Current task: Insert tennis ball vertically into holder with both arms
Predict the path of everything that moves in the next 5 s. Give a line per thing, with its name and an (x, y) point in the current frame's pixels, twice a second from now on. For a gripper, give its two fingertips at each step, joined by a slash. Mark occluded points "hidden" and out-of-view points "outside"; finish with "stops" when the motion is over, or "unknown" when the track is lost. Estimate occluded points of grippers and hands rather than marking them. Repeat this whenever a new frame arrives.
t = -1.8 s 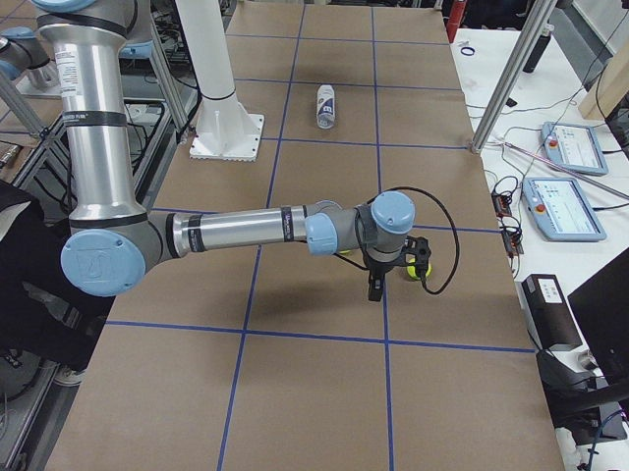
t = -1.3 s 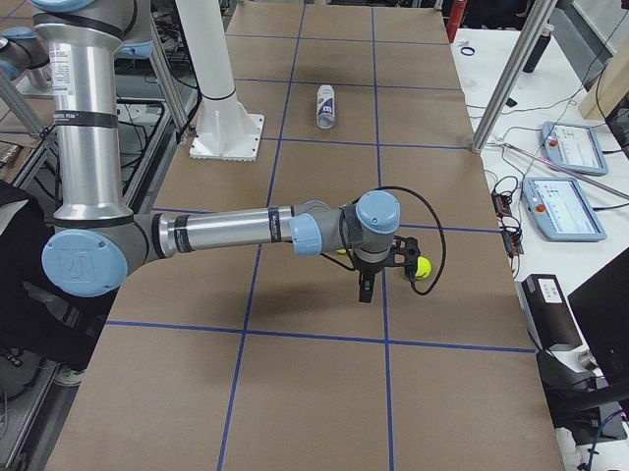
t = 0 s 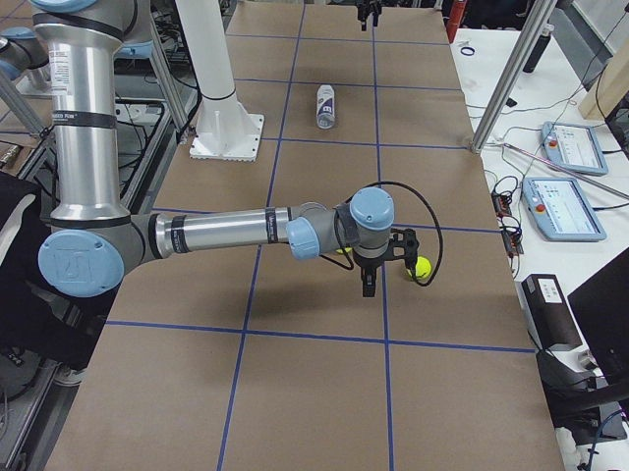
robot's left gripper: (373, 26)/(362, 31) (365, 59)/(350, 61) (354, 90)/(334, 94) (345, 103)/(323, 106) (339, 108)/(318, 109) (335, 113)/(314, 114) (335, 116)/(315, 117) (336, 119)/(315, 119) (337, 121)/(316, 122) (336, 123)/(318, 123) (346, 119)/(329, 122)
robot's right gripper: (368, 259)/(368, 290) (366, 262)/(366, 294) (363, 264)/(363, 296) (358, 272)/(356, 303) (352, 275)/(350, 307) stops

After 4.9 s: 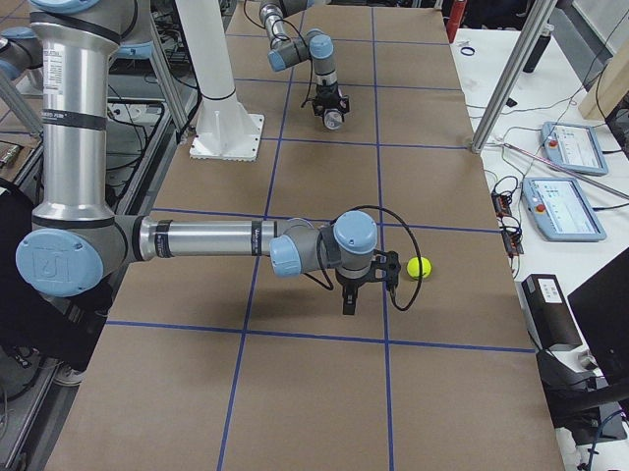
clear tennis ball can: (332, 112) (345, 107) (359, 103) (364, 104) (364, 106) (362, 107) (361, 109) (360, 110) (354, 114) (349, 117) (345, 119)
yellow tennis ball: hidden hidden hidden (342, 243) (342, 243) (342, 243) (342, 242) (343, 236) (357, 196) (372, 156) (379, 130)
robot's left gripper: (341, 122)/(324, 124) (362, 106)/(344, 113) (376, 85)/(360, 93) (379, 82)/(365, 90) (377, 85)/(363, 92) (376, 86)/(362, 93) (376, 86)/(362, 93) (374, 89)/(360, 96) (368, 93)/(353, 100) (361, 96)/(346, 104) (357, 98)/(342, 107)
robot's right gripper: (351, 275)/(349, 307) (354, 271)/(353, 303) (357, 262)/(359, 294) (354, 235)/(358, 264) (348, 222)/(351, 247) (347, 226)/(350, 249) (343, 231)/(345, 253) (343, 228)/(344, 245) (365, 183)/(366, 199) (377, 142)/(376, 158) (380, 123)/(379, 139)

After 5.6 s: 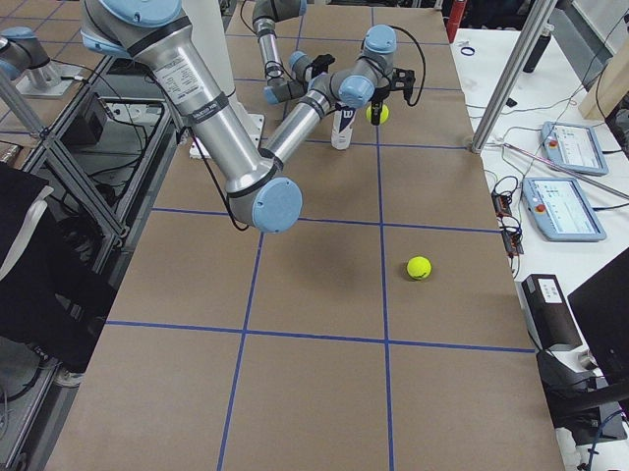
yellow tennis ball: (377, 114) (373, 107) (368, 101) (362, 98) (356, 96) (350, 93) (348, 94) (347, 107) (345, 123) (344, 136) (344, 136)
robot's right gripper: (377, 108)/(376, 124) (374, 100)/(371, 117) (367, 96)/(365, 112) (362, 93)/(360, 109) (356, 89)/(354, 105) (351, 88)/(349, 104) (348, 88)/(347, 103) (348, 88)/(346, 104) (348, 84)/(345, 105) (350, 86)/(347, 108) (369, 111)/(366, 133)

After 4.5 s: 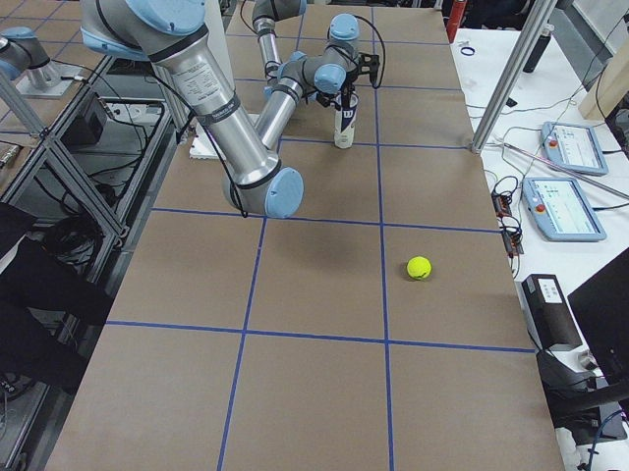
yellow tennis ball: (419, 268) (419, 268) (419, 268) (419, 268) (419, 268) (419, 268) (422, 255) (426, 238) (423, 213) (389, 163) (355, 112)
robot's right gripper: (349, 86)/(347, 107) (366, 107)/(363, 129) (407, 176)/(407, 198) (424, 239)/(426, 262) (422, 254)/(425, 278) (415, 254)/(419, 277) (413, 258)/(416, 279) (419, 256)/(422, 272) (420, 209)/(422, 225) (376, 140)/(376, 155) (345, 99)/(344, 114)

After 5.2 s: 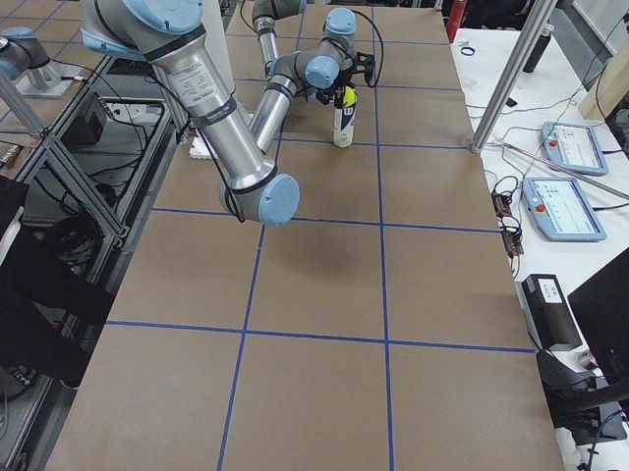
yellow tennis ball: (345, 96) (343, 88) (343, 88) (344, 92) (346, 96) (345, 104) (345, 113) (344, 122) hidden hidden hidden
robot's left gripper: (355, 98)/(339, 107) (355, 98)/(339, 107) (355, 98)/(339, 107) (355, 98)/(339, 107) (355, 99)/(339, 107) (355, 98)/(339, 107) (355, 94)/(338, 103) (350, 72)/(333, 81) (352, 42)/(337, 50) (359, 33)/(350, 43) (372, 33)/(366, 48)
robot's right gripper: (341, 93)/(339, 108) (337, 84)/(336, 98) (340, 84)/(339, 98) (343, 85)/(342, 99) (344, 86)/(344, 101) (344, 83)/(343, 102) (348, 86)/(347, 105) (357, 101)/(356, 122) (372, 132)/(372, 153) (386, 162)/(388, 184) (390, 170)/(394, 192)

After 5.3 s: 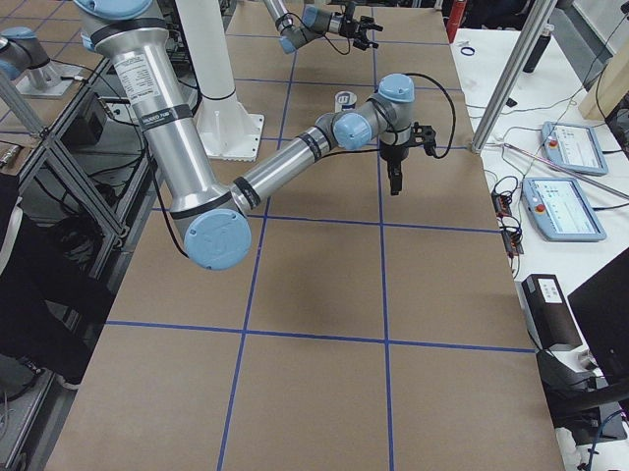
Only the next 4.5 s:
robot's left gripper: (380, 31)/(376, 47) (394, 28)/(392, 45) (396, 20)/(396, 31) (389, 3)/(394, 9) (383, 4)/(385, 9) outside/(378, 1) outside outside stops
robot's right gripper: (391, 172)/(394, 194) (391, 174)/(395, 196) (394, 181)/(398, 203) (394, 220)/(399, 245) (391, 252)/(398, 281) (388, 273)/(396, 304) (383, 285)/(389, 317) (380, 286)/(384, 318) stops

